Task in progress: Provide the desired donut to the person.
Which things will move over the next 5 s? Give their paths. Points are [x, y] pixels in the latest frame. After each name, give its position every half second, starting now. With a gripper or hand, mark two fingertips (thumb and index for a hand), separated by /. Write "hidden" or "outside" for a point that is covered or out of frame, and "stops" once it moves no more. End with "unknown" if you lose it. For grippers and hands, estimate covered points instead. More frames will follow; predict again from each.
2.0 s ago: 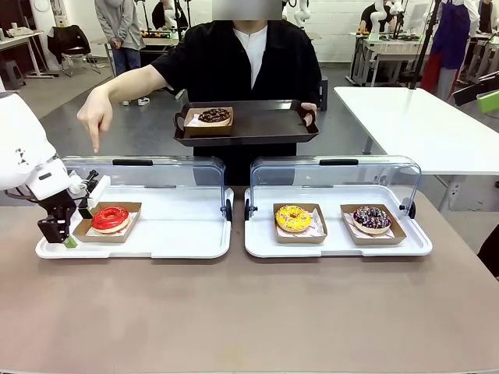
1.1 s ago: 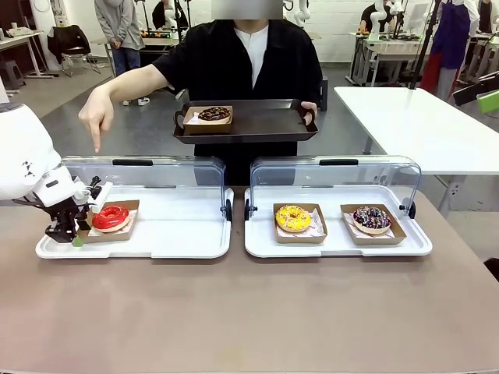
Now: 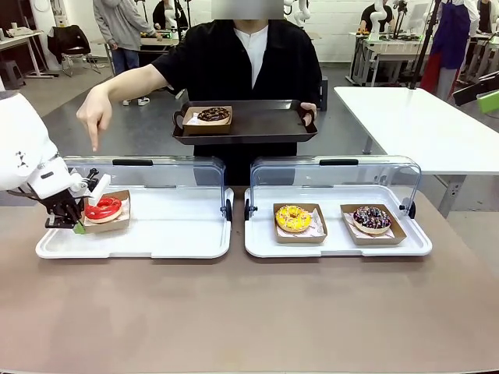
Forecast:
red glazed donut in cardboard box: [104, 212] [96, 186] [89, 161] [94, 146] [97, 140] [97, 139] [97, 139] [127, 107] [188, 111] [234, 115] [248, 130]
chocolate donut in cardboard box: [207, 120] [207, 121] [206, 121] [204, 124] [198, 133] [191, 149] [186, 150] [186, 150] [186, 148] [182, 146] [180, 146]
dark serving tray with handles: [245, 122] [244, 123] [244, 123] [241, 126] [238, 136] [235, 152] [232, 153] [231, 153] [230, 151] [227, 149] [225, 148]
hand on the left: [103, 129]/[95, 150] [130, 121]/[126, 140] [157, 113]/[157, 130] [172, 111]/[170, 127] [170, 118]/[165, 134] [161, 132]/[155, 146] [158, 134]/[152, 149] [157, 133]/[152, 148] [157, 131]/[151, 146] [155, 130]/[149, 144] [153, 129]/[147, 143]
hand on the right: [301, 105]/[304, 122] [300, 106]/[303, 123] [300, 106]/[303, 123] [298, 109]/[302, 126] [303, 120]/[307, 138] [310, 132]/[313, 153] [305, 130]/[310, 153] [304, 130]/[310, 153] [307, 128]/[310, 152] [305, 124]/[307, 149] [303, 123]/[306, 148]
robot's left gripper: [79, 231]/[79, 230] [48, 226]/[48, 226] [33, 193]/[34, 193] [59, 162]/[60, 161] [60, 151]/[60, 151] [62, 153]/[63, 152] [63, 152]/[63, 152] [93, 118]/[93, 117] [159, 119]/[159, 119] [204, 125]/[205, 125] [223, 140]/[223, 140]

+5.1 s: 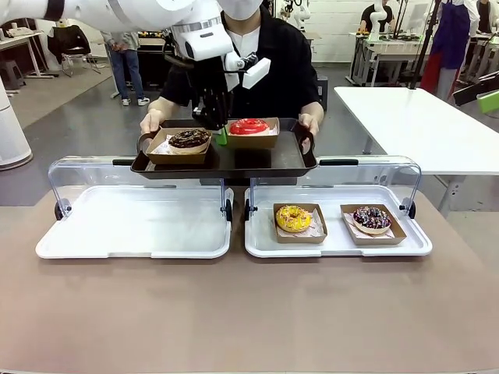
red glazed donut in cardboard box: [251, 132] [253, 142] [253, 143] [252, 143] [251, 143] [252, 141] [252, 140] [252, 138] [282, 126] [320, 112] [351, 103]
chocolate donut in cardboard box: [180, 146] [180, 147] [180, 146] [180, 145] [180, 145] [181, 144] [182, 142] [183, 141] [225, 131] [278, 120] [328, 114]
dark serving tray with handles: [225, 148] [225, 150] [225, 149] [225, 148] [225, 147] [226, 146] [227, 145] [227, 144] [262, 133] [305, 120] [342, 112]
hand on the left: [153, 129]/[147, 143] [153, 131]/[147, 145] [154, 130]/[147, 144] [153, 129]/[147, 143] [153, 128]/[147, 143] [153, 127]/[147, 142] [153, 127]/[147, 141] [153, 126]/[147, 140] [193, 121]/[192, 133] [243, 114]/[247, 124] [298, 113]/[304, 122]
hand on the right: [302, 123]/[306, 148] [302, 124]/[305, 150] [302, 123]/[305, 149] [301, 123]/[305, 149] [301, 122]/[304, 147] [302, 121]/[305, 146] [301, 121]/[304, 145] [300, 120]/[304, 144] [313, 110]/[319, 128] [329, 97]/[337, 107] [338, 89]/[351, 95]
robot's left gripper: [225, 143]/[225, 143] [226, 157]/[230, 152] [225, 156]/[231, 148] [222, 153]/[235, 138] [218, 151]/[234, 132] [183, 134]/[203, 116] [124, 140]/[149, 121] [86, 146]/[112, 124] [77, 151]/[103, 128] [79, 150]/[105, 127] [65, 138]/[90, 116]

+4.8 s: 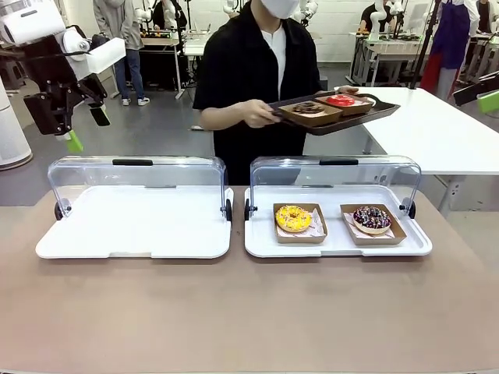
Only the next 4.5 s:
red glazed donut in cardboard box: [343, 104] [363, 103] [382, 112] [403, 119] [411, 122] [414, 125] stops
chocolate donut in cardboard box: [310, 113] [356, 114] [394, 125] [423, 133] [431, 137] [435, 139] stops
dark serving tray with handles: [331, 112] [359, 112] [388, 121] [413, 127] [420, 130] [423, 133] stops
hand on the left: [274, 111]/[280, 119] [333, 118]/[341, 125] [379, 133]/[384, 137] [412, 141]/[416, 146] [421, 143]/[424, 149] [425, 144]/[428, 149] stops
hand on the right: [339, 89]/[349, 95] [337, 90]/[354, 94] [346, 100]/[364, 103] [367, 107]/[385, 109] [374, 109]/[391, 111] [376, 111]/[394, 113] stops
robot's left gripper: [78, 149]/[104, 125] [19, 121]/[48, 101] outside/[6, 114] outside/[3, 135] stops

